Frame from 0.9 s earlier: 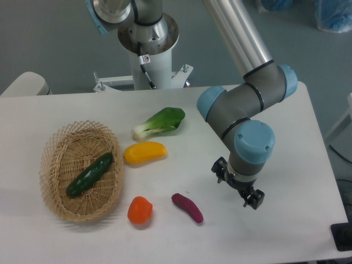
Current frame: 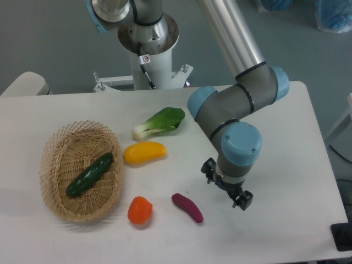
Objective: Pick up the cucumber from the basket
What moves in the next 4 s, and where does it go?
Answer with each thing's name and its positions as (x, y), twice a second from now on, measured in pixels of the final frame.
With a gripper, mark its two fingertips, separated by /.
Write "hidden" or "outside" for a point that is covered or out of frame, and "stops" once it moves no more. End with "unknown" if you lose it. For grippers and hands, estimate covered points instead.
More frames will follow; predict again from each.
dark green cucumber: (90, 175) (90, 175) (90, 175) (90, 175) (90, 175) (90, 175) (107, 177) (137, 181) (168, 184)
gripper: (236, 204)/(213, 182) (202, 205)/(177, 186) (156, 197)/(131, 178) (106, 185)/(84, 167) (95, 184)/(72, 169) (96, 185)/(76, 172) (87, 182)/(85, 181) (111, 182)/(108, 180) (155, 184)/(152, 183)

